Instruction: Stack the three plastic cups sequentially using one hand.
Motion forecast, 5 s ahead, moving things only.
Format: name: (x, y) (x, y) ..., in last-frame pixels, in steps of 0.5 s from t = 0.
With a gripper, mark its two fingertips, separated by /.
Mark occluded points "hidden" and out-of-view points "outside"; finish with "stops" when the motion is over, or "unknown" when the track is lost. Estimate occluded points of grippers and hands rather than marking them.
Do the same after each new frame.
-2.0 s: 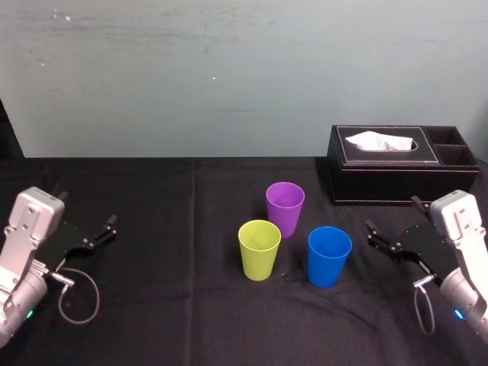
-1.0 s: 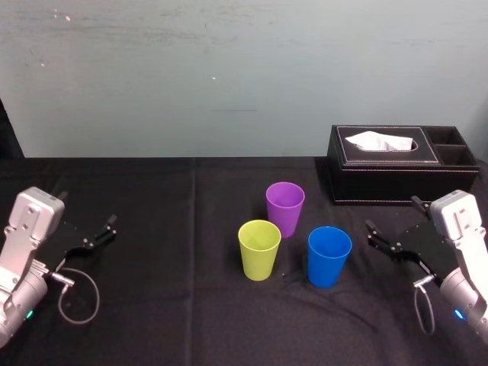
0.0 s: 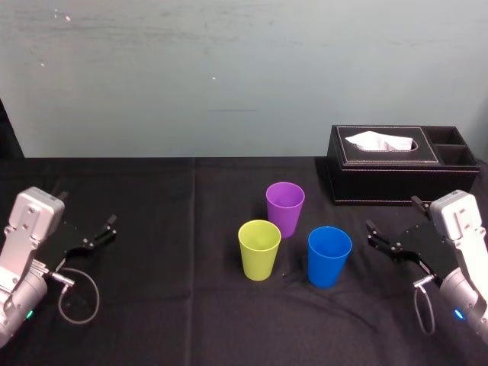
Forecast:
robot's right gripper: (370, 220)/(411, 199) (366, 223)/(409, 202) (371, 262)/(414, 245) (333, 284)/(373, 266) (316, 281)/(354, 263) (311, 277)/(350, 260) (306, 271)/(345, 254) (308, 265)/(347, 248) (301, 263)/(339, 245) (306, 260)/(334, 247) (306, 257)/(334, 245)

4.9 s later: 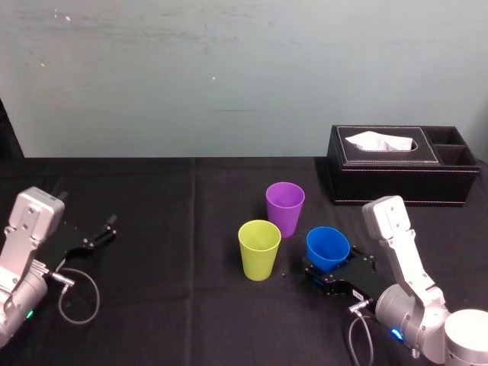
blue plastic cup: (326, 255) (324, 222) (317, 176) (301, 165) (295, 165) (289, 169) (285, 174) (286, 176) (285, 189) (285, 201) (284, 204)
robot's right gripper: (306, 260)/(334, 247) (304, 227)/(332, 213) (297, 179)/(324, 165) (280, 169)/(306, 156) (276, 169)/(302, 156) (271, 173)/(296, 161) (267, 178)/(292, 166) (268, 181)/(293, 169) (266, 181)/(295, 167) (264, 183)/(298, 166) (268, 179)/(304, 161)

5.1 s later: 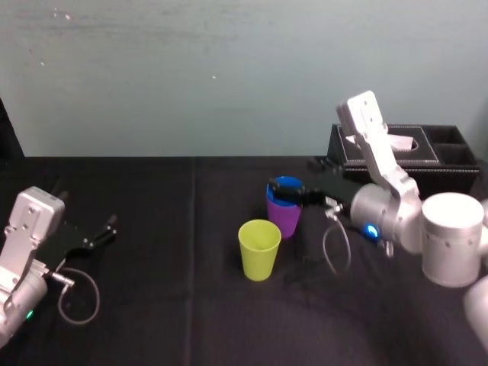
robot's right gripper: (271, 181)/(306, 164) (274, 236)/(311, 216) (267, 277)/(303, 256) (250, 278)/(286, 257) (244, 270)/(280, 249) (243, 264)/(280, 245) (240, 262)/(277, 244) (234, 260)/(270, 241) (233, 258)/(269, 239) (233, 257)/(269, 238) (236, 255)/(265, 240)

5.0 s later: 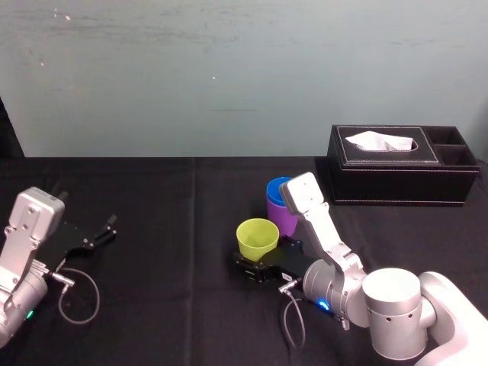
lime green plastic cup: (257, 247) (256, 247) (255, 226) (257, 182) (272, 159) (287, 159) (294, 164) (294, 165) (293, 164) (290, 166) (287, 167)
robot's right gripper: (236, 255)/(265, 240) (237, 255)/(264, 241) (235, 235)/(261, 220) (233, 191)/(260, 176) (251, 163)/(277, 150) (267, 165)/(292, 154) (273, 170)/(298, 158) (274, 171)/(299, 160) (272, 169)/(297, 159) (267, 169)/(292, 158) (266, 173)/(290, 162)

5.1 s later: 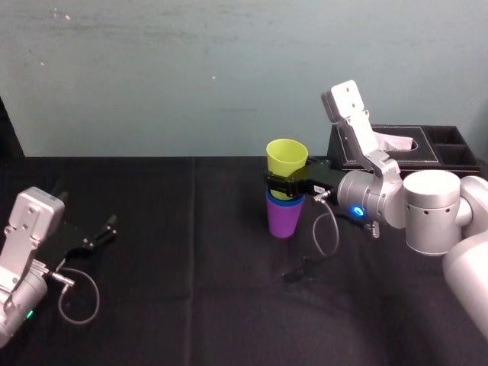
lime green plastic cup: (286, 168) (285, 173) (285, 184) (285, 198) stops
robot's right gripper: (266, 173)/(290, 163) (266, 179)/(290, 168) (266, 180)/(291, 169) (262, 182)/(296, 167) (263, 180)/(297, 164) (277, 165)/(316, 149) (302, 199)/(346, 188) (307, 216)/(351, 208) stops

